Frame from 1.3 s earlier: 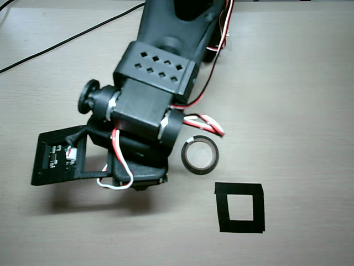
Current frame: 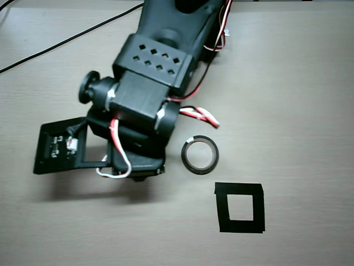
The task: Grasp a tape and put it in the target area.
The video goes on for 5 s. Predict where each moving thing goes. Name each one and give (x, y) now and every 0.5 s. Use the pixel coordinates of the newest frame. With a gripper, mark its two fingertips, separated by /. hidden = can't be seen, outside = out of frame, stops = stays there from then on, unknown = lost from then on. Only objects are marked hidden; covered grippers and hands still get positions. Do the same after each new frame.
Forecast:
black tape roll: (200, 155) (200, 155) (200, 155) (203, 158) (210, 168) (217, 177) (221, 183) hidden hidden hidden hidden
black robot gripper: (145, 169)/(152, 170) (151, 167)/(158, 168) (169, 157)/(178, 155) (191, 150)/(203, 146) (202, 158)/(212, 154) (214, 167)/(220, 162) (223, 176)/(228, 170) (227, 186)/(235, 179) (232, 196)/(241, 187) (224, 200)/(234, 191) (196, 195)/(207, 188)

